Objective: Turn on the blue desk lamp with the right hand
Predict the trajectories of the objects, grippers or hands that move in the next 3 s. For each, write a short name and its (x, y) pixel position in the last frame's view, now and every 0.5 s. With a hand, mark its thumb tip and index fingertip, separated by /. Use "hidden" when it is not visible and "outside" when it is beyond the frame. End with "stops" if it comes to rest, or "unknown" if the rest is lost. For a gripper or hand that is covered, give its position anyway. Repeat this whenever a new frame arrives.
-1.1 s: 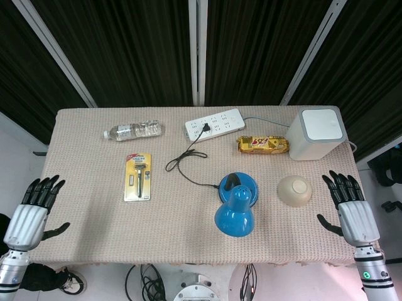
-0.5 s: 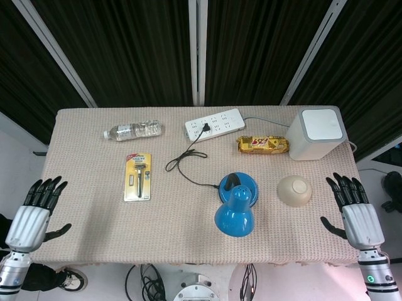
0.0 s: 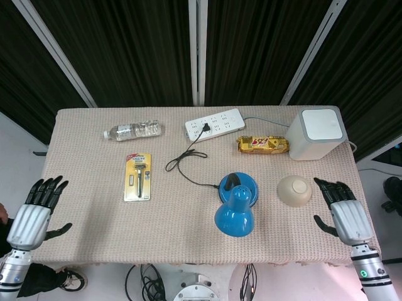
right robot hand: (315, 216)/(314, 178) (300, 210)/(284, 186) (280, 212)/(264, 190) (269, 211)/(255, 191) (266, 209)/(252, 190) stops

